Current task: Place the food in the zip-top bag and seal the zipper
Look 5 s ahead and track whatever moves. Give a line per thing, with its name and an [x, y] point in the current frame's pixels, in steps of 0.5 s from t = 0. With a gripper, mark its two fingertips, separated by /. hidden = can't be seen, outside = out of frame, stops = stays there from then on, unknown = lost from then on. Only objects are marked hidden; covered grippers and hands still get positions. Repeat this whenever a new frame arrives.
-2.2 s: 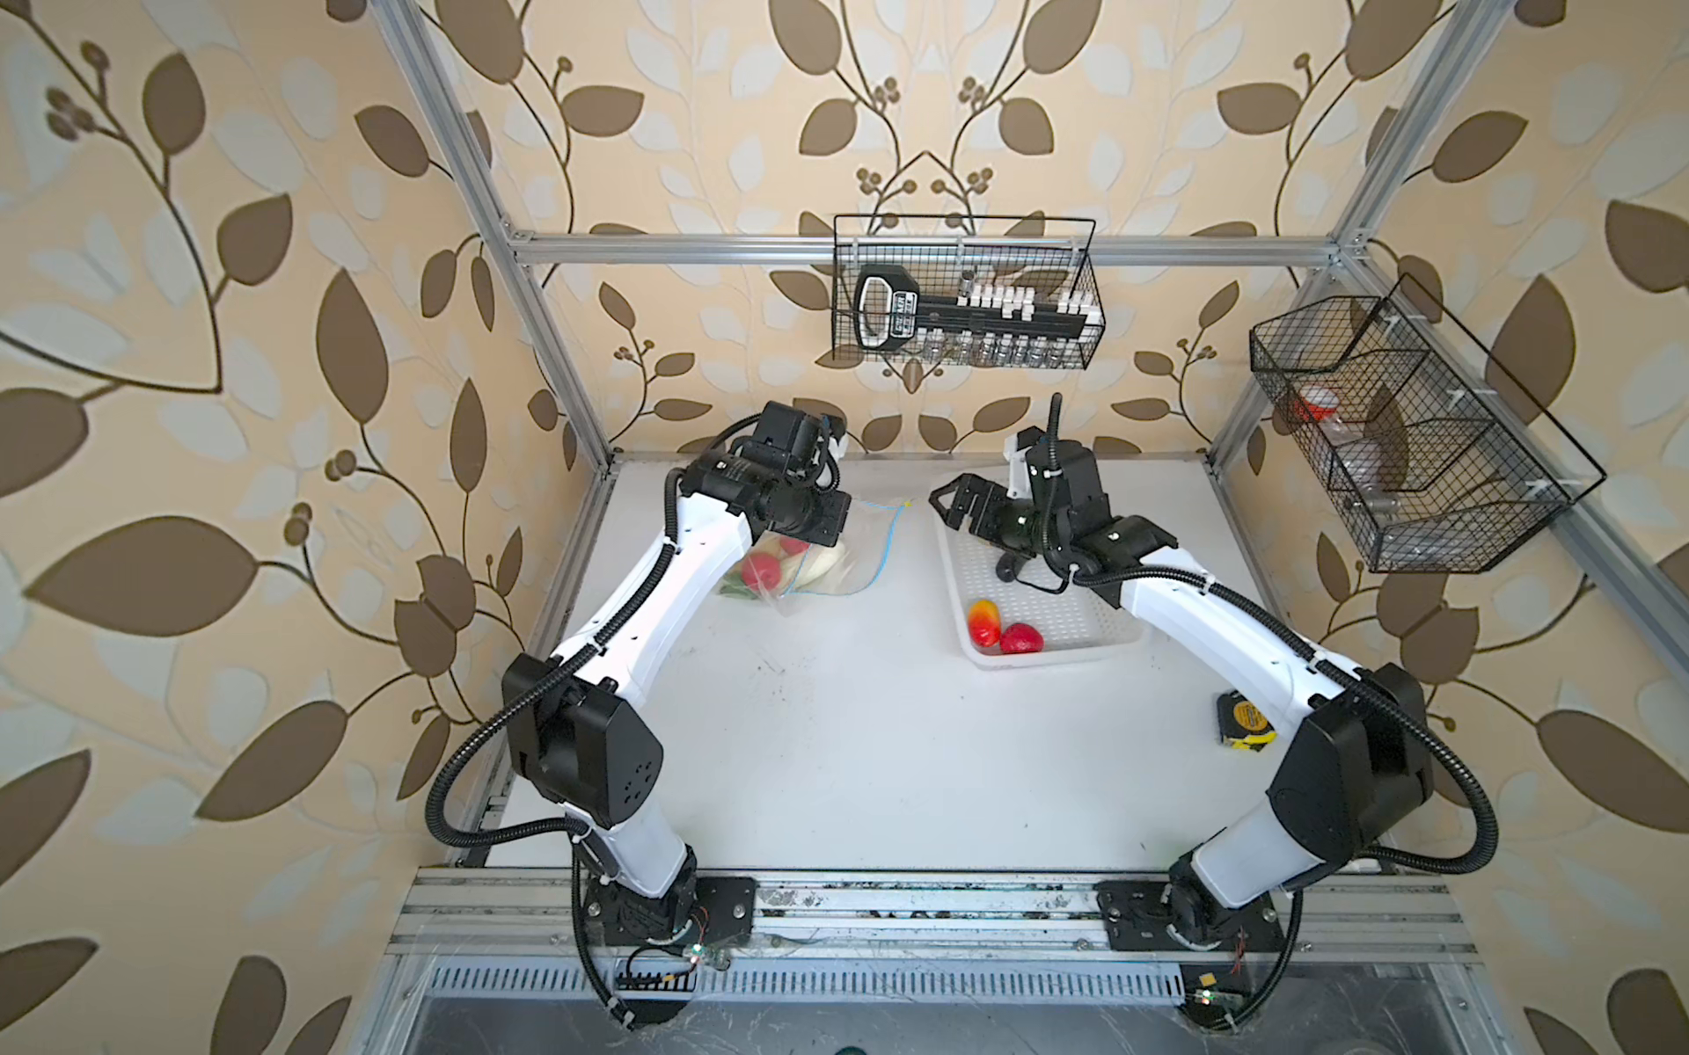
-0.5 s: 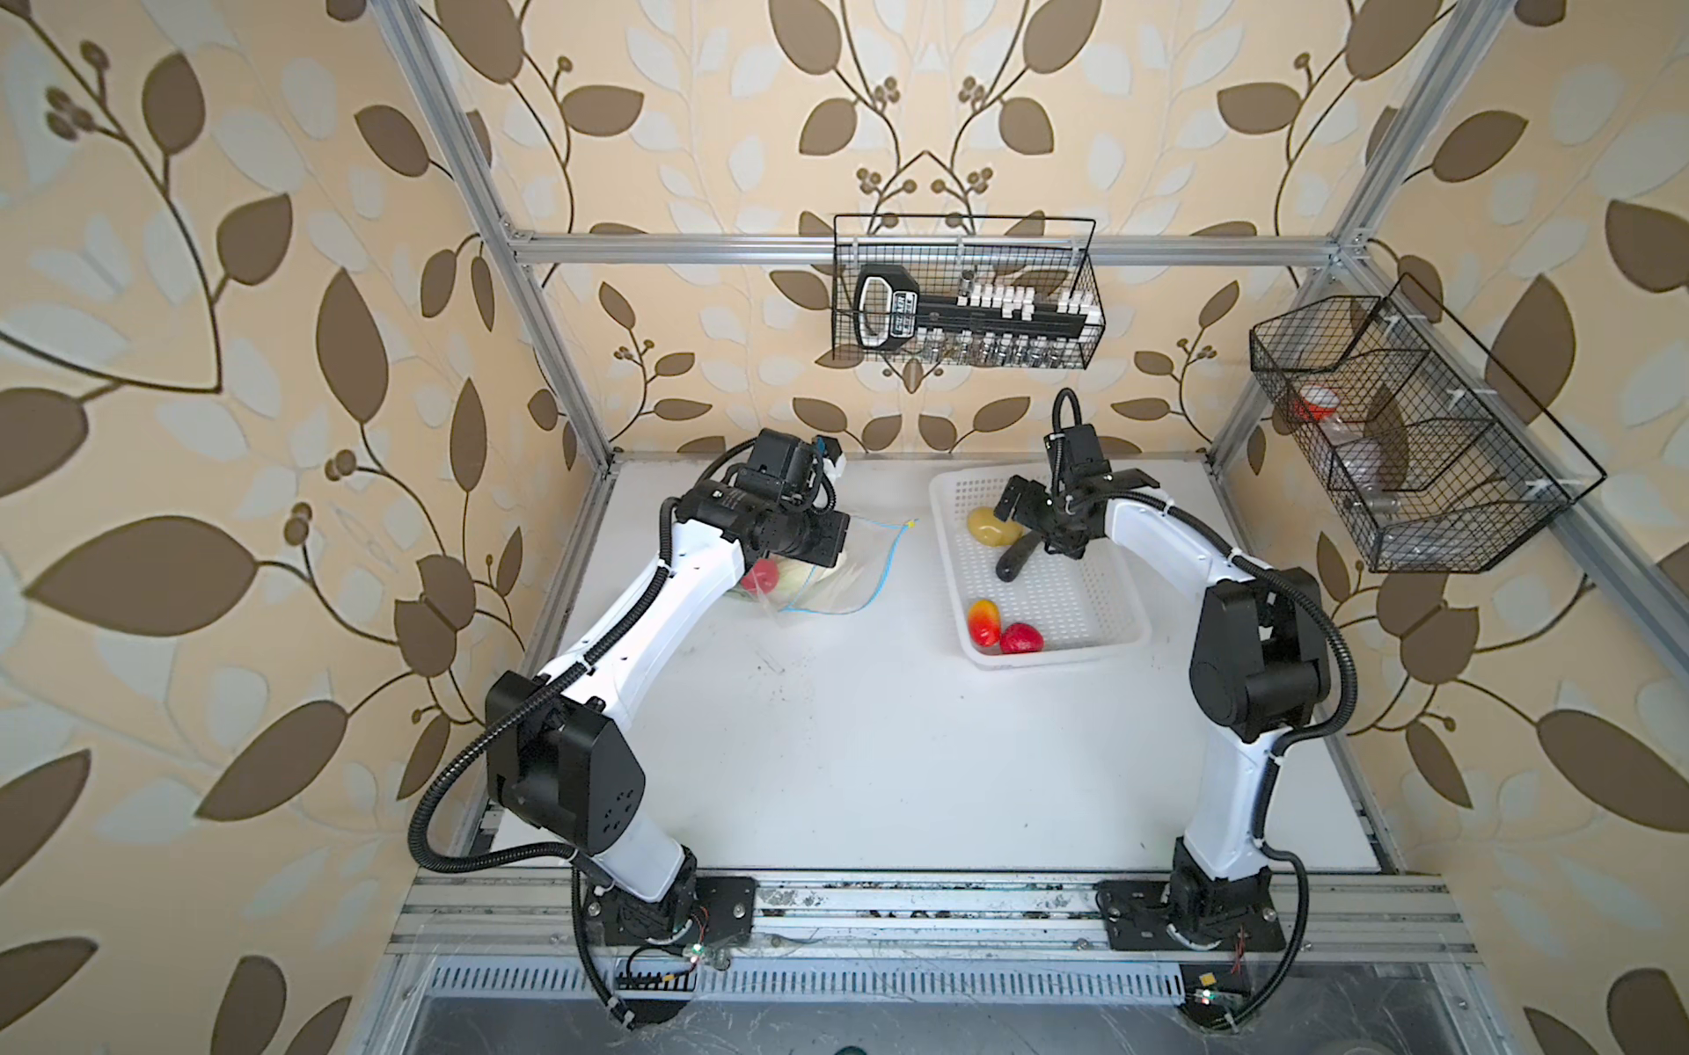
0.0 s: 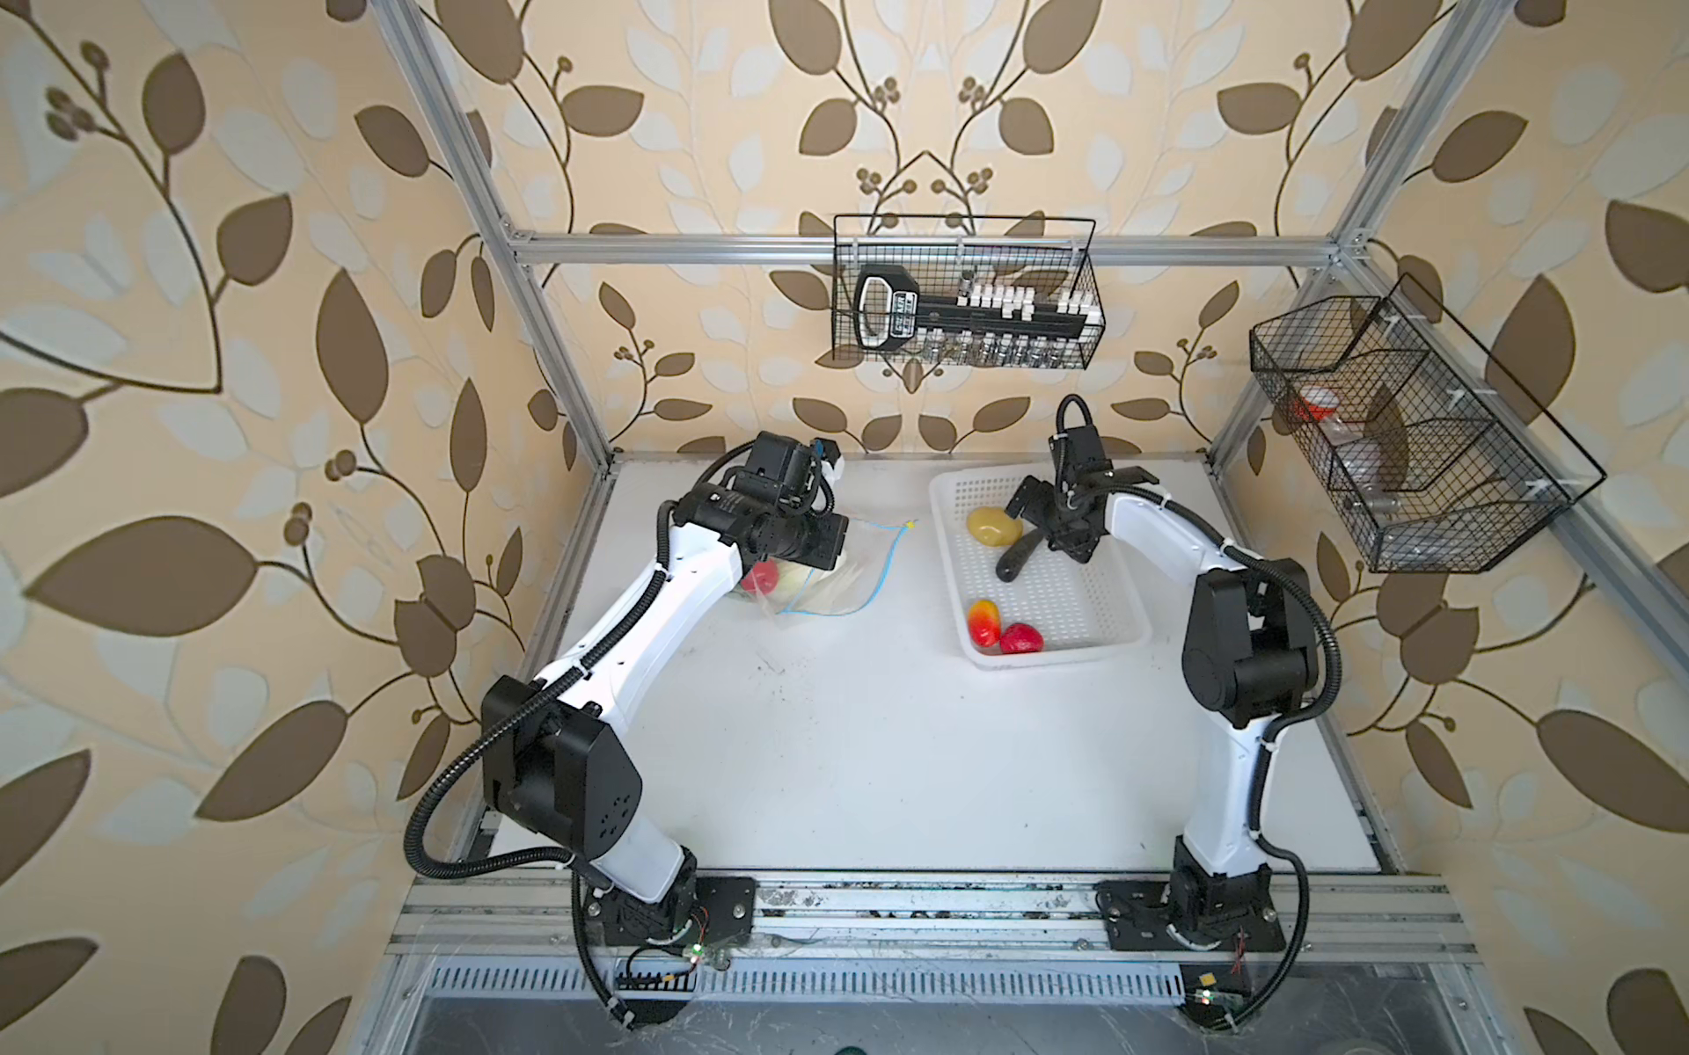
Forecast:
dark eggplant with green stem: [1021, 551] [1021, 551] [1021, 551] [1020, 550] [1019, 549] [1019, 549] [1019, 547] [1026, 533] [1027, 519] [1016, 511] [1000, 499]
robot's right gripper: [1014, 511]/[1063, 544] [1021, 508]/[1067, 546] [1027, 524]/[1055, 552] [1031, 519]/[1054, 543] [1025, 520]/[1045, 541] [1020, 533]/[1038, 550] [1022, 535]/[1032, 545] [1031, 510]/[1040, 521] [1032, 500]/[1041, 511] [1024, 487]/[1033, 498] [1003, 467]/[1012, 475]

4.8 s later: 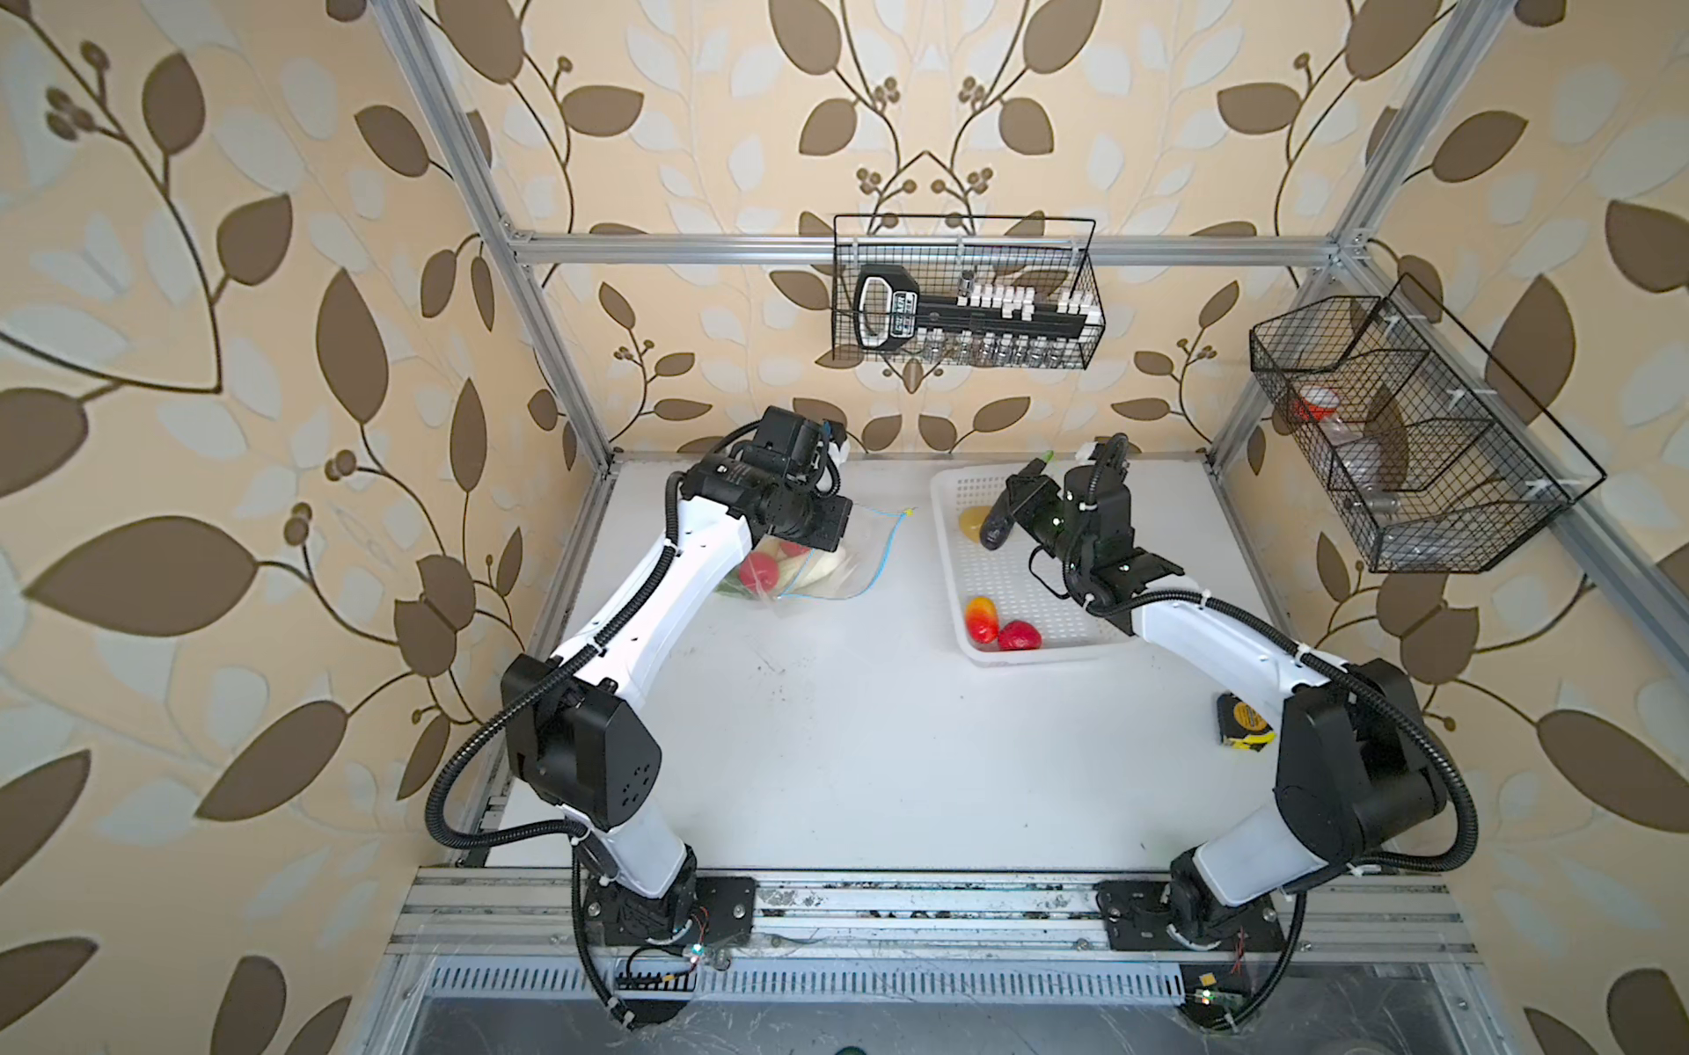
dark eggplant with green stem: [1011, 506] [988, 491] [952, 490] [907, 493] [871, 496] [860, 506] [850, 512] [837, 523] [826, 533] stops
robot's left gripper: [833, 525]/[834, 525] [833, 526]/[834, 527] [836, 518]/[837, 518] [836, 514]/[837, 514] [838, 504]/[839, 504] [840, 503]/[842, 503] [836, 494]/[838, 494] stops
robot's right gripper: [1012, 480]/[1021, 490] [991, 461]/[1001, 468] [954, 463]/[964, 469] [903, 474]/[915, 479] [863, 475]/[875, 479] [853, 485]/[865, 489] [839, 493]/[852, 496] [837, 513]/[851, 515] [811, 513]/[844, 518] [815, 510]/[853, 517] [825, 505]/[871, 513]

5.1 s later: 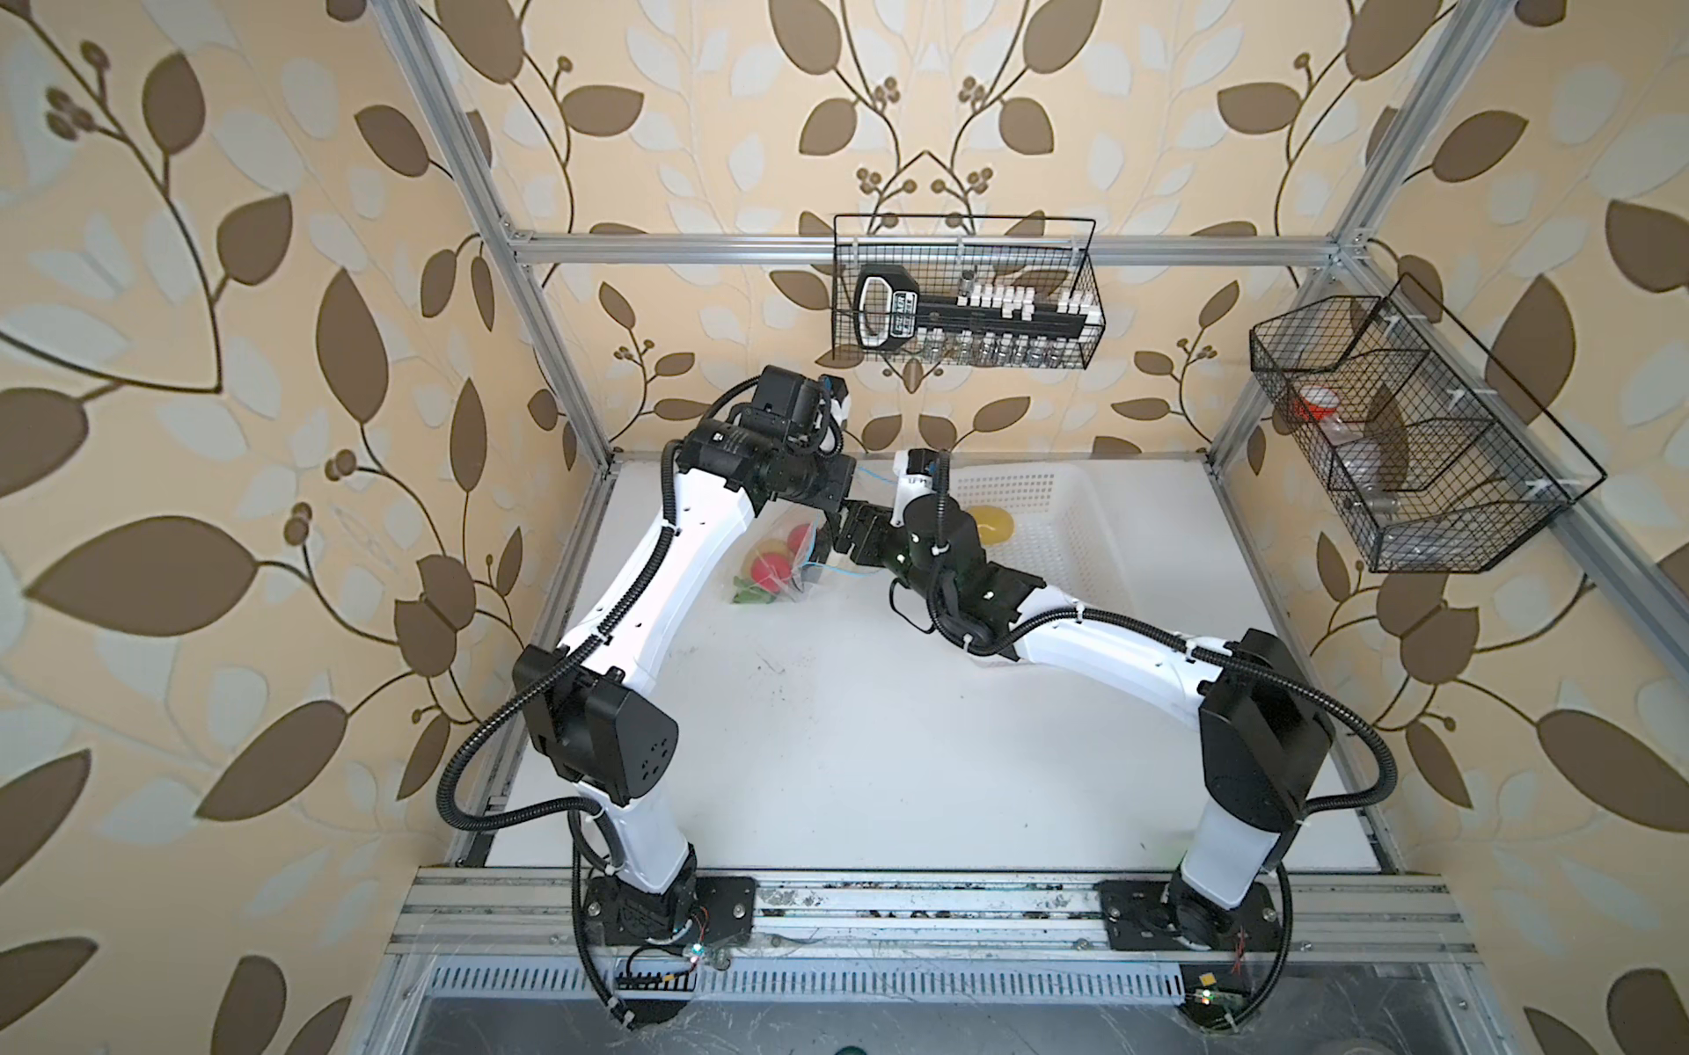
dark eggplant with green stem: [829, 533] [829, 533] [829, 535] [829, 541] [831, 553] [834, 565] stops
robot's left gripper: [836, 482]/[838, 483] [836, 483]/[838, 483] [836, 489]/[838, 489] [836, 492]/[838, 492] [836, 496]/[837, 496] [835, 505]/[837, 506] [830, 512]/[831, 512] [833, 514]/[834, 514] stops
robot's right gripper: [828, 504]/[871, 511] [848, 489]/[884, 498] [889, 471]/[938, 489] [956, 482]/[1012, 512] [973, 495]/[1032, 524] [997, 513]/[1057, 538] [1020, 530]/[1079, 558] [1015, 565]/[1077, 586] [1002, 600]/[1061, 613] [1004, 623]/[1057, 632] [1006, 637]/[1054, 643]

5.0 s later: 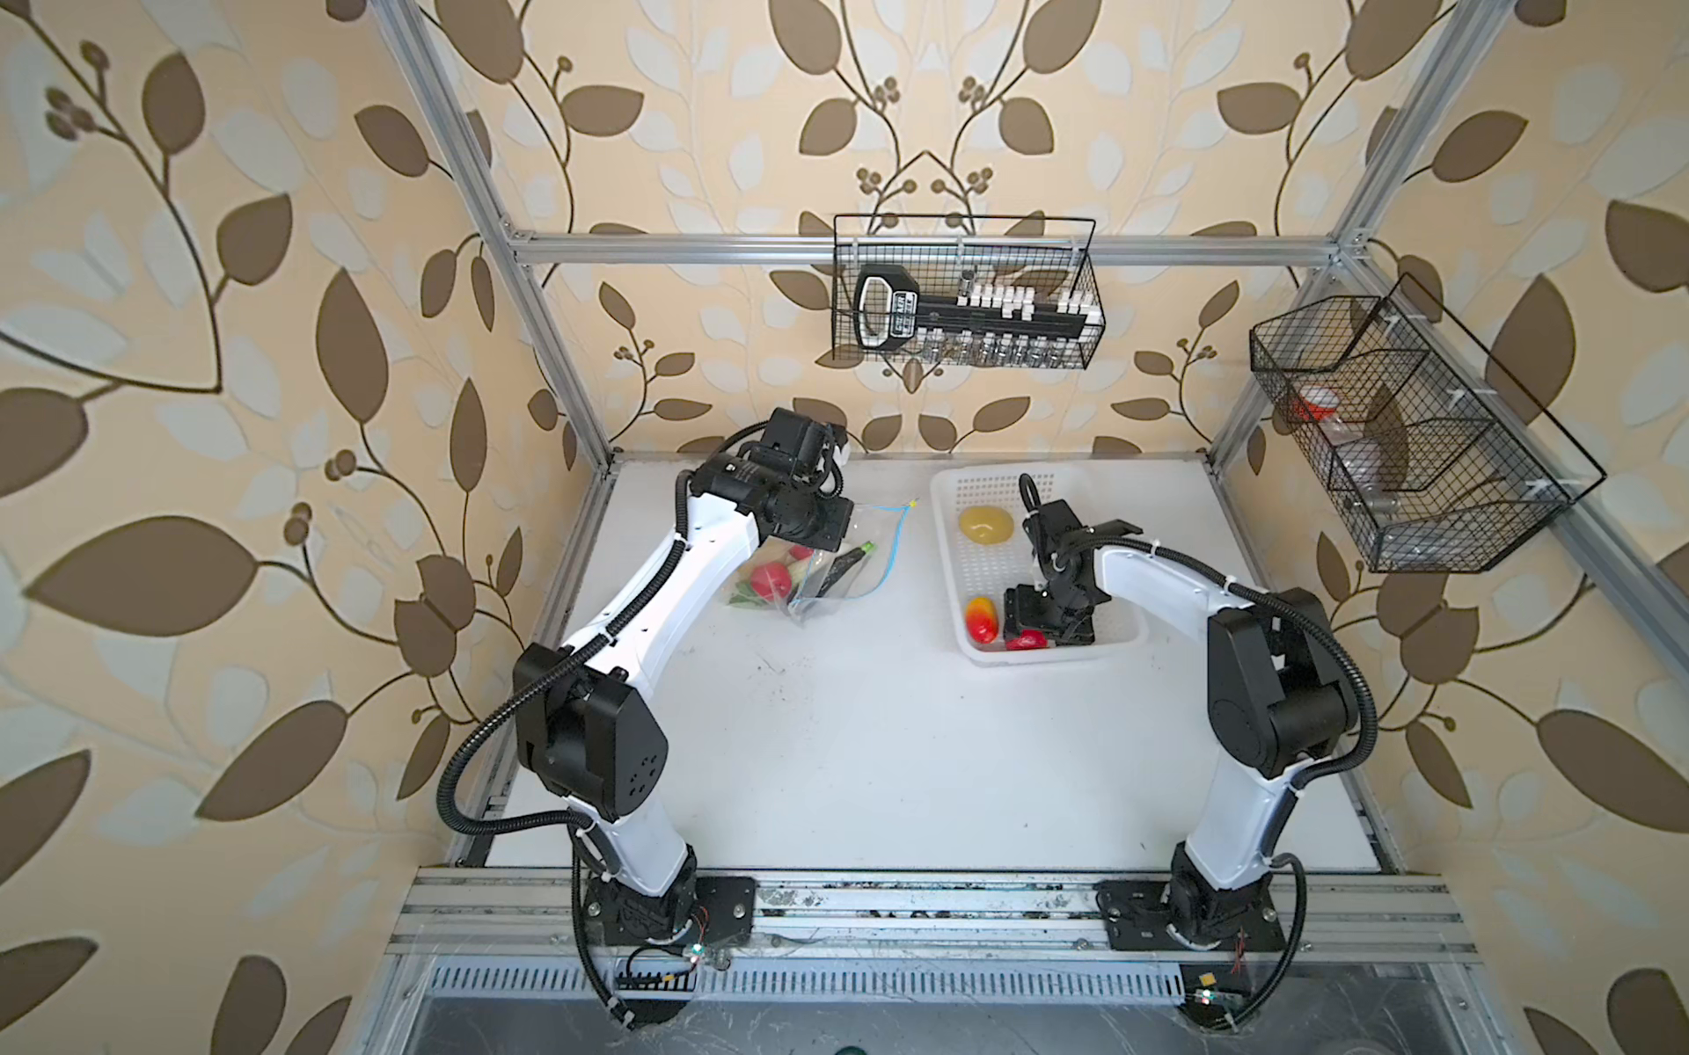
round red fruit: [1027, 633] [1029, 633] [1029, 633] [1027, 633] [1024, 630] [1021, 620] [1029, 607] [1029, 591] [1026, 571] [1022, 551] [998, 541]
robot's left gripper: [831, 526]/[832, 527] [831, 526]/[832, 527] [831, 526]/[832, 527] [831, 526]/[833, 526] [831, 525]/[833, 526] [831, 525]/[832, 525] [828, 515]/[830, 515] [829, 505]/[830, 506] [826, 500]/[827, 501] [823, 498]/[824, 499] [823, 486]/[824, 487]
robot's right gripper: [1006, 637]/[1054, 643] [1005, 642]/[1050, 648] [1009, 639]/[1043, 644] [1008, 636]/[1040, 641] [1005, 629]/[1035, 637] [1005, 613]/[1035, 622] [1012, 597]/[1041, 609] [1014, 580]/[1041, 594] [1012, 559]/[1039, 574] [1009, 537]/[1034, 552] [982, 530]/[1006, 543]

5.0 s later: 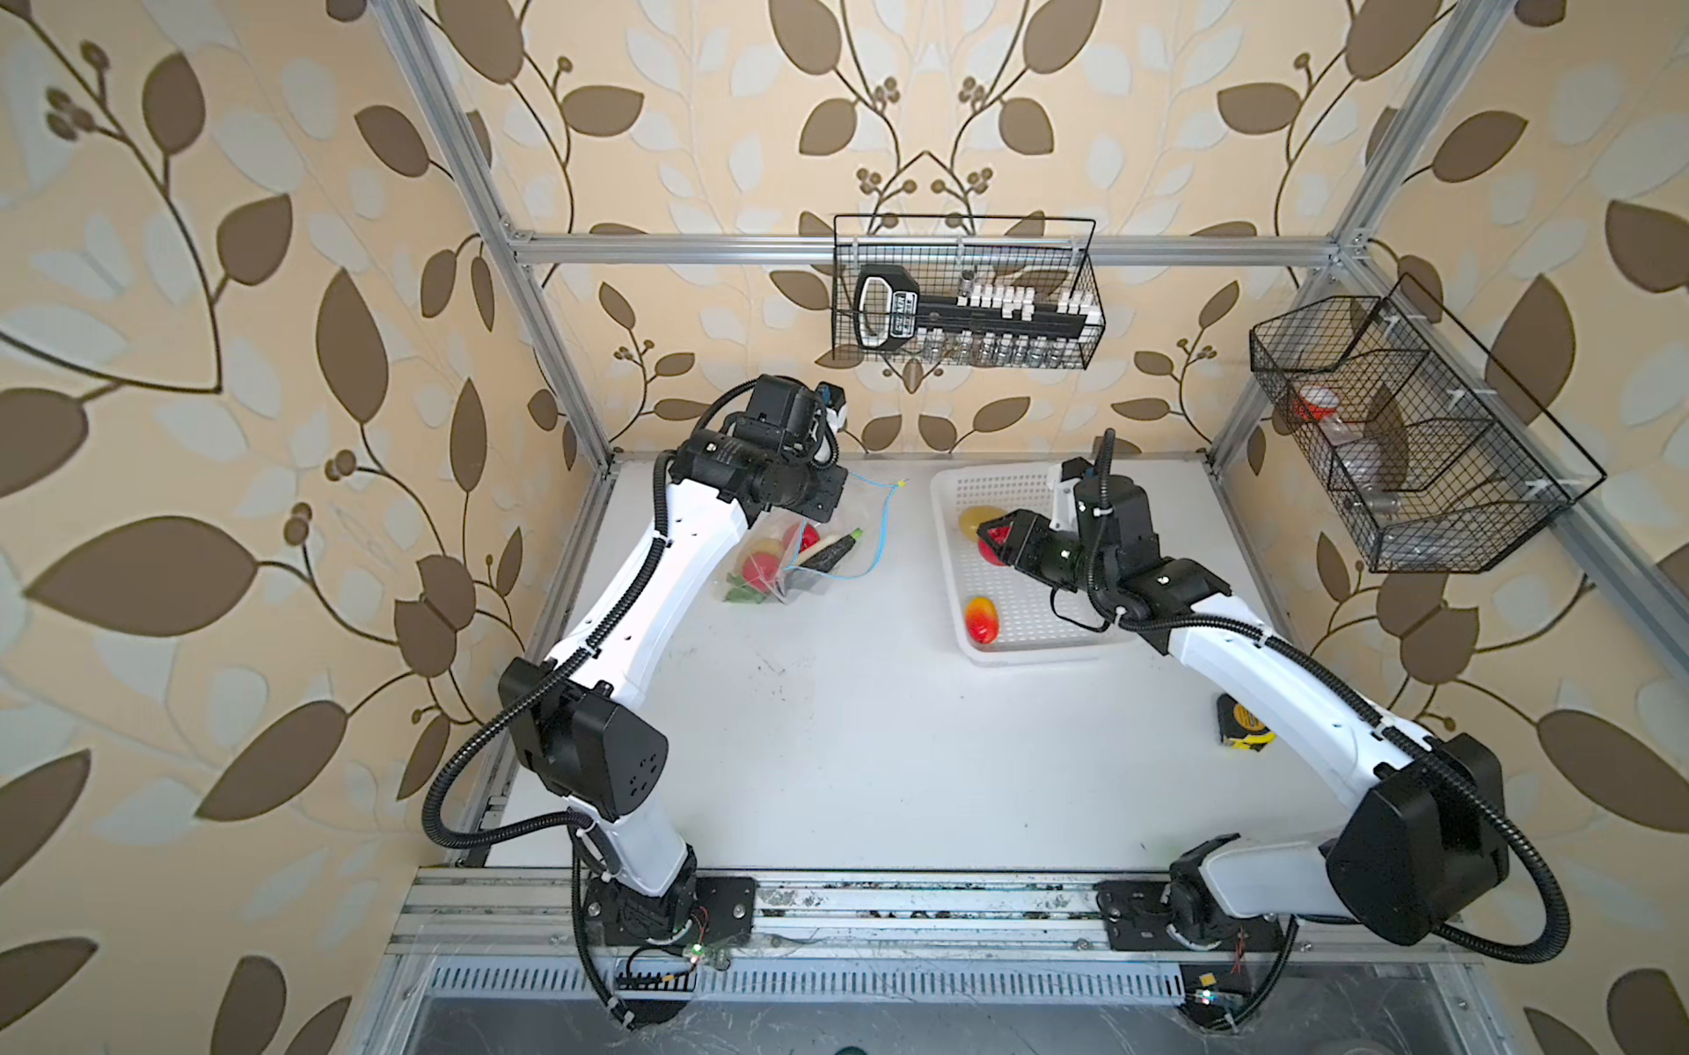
round red fruit: [998, 541] [953, 514] [921, 506] [881, 502] [857, 517] [838, 522] [825, 539] [824, 548] [802, 578] stops
robot's right gripper: [982, 530]/[1006, 543] [937, 501]/[961, 512] [906, 493]/[929, 502] [861, 489]/[887, 493] [841, 510]/[868, 512] [819, 507]/[847, 506] [819, 525]/[848, 525] [807, 523]/[847, 523] [806, 519]/[849, 520] [823, 508]/[865, 509] [841, 505]/[884, 506]

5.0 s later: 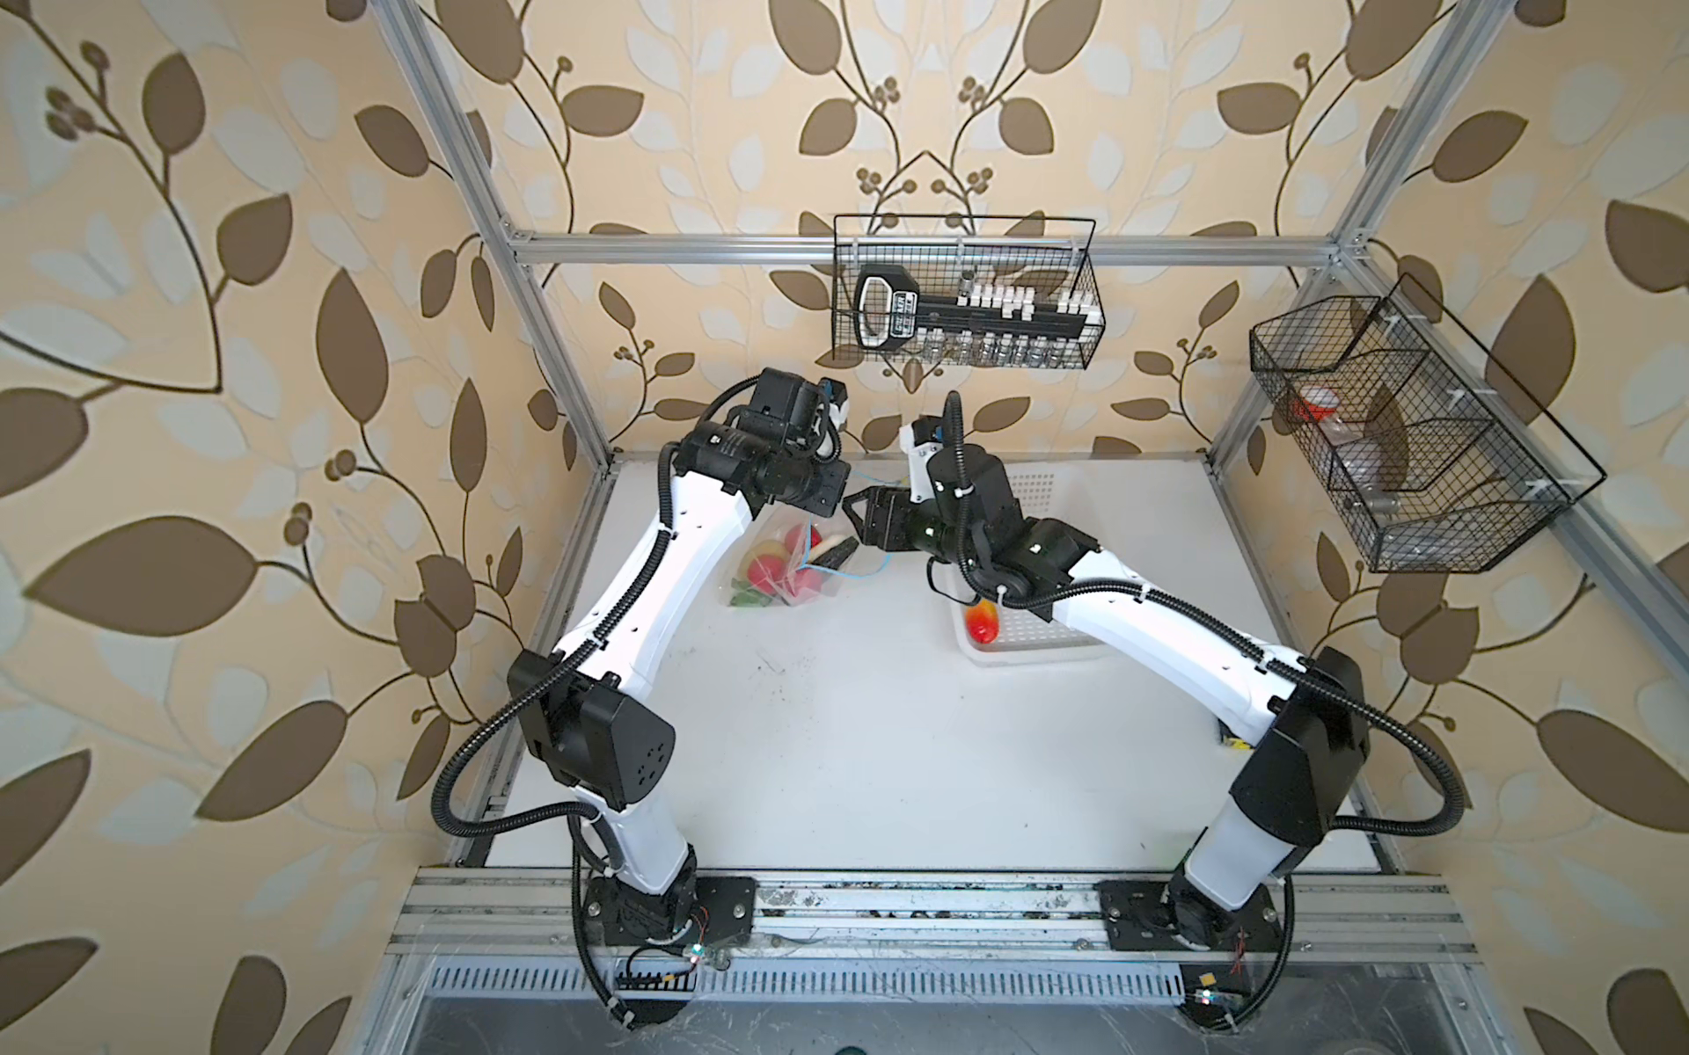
robot's left gripper: [826, 483]/[827, 484] [826, 489]/[828, 489] [826, 490]/[827, 491] [825, 497]/[826, 497] [816, 509]/[818, 510] [814, 520]/[815, 520] [812, 532]/[813, 532] stops
robot's right gripper: [846, 503]/[889, 505] [893, 493]/[942, 501] [922, 496]/[981, 510] [954, 514]/[1016, 531] [976, 530]/[1038, 548] [975, 567]/[1040, 582] [977, 587]/[1040, 600] [973, 605]/[1033, 616] [974, 615]/[1031, 622] [970, 611]/[1019, 616] [976, 612]/[1015, 617]

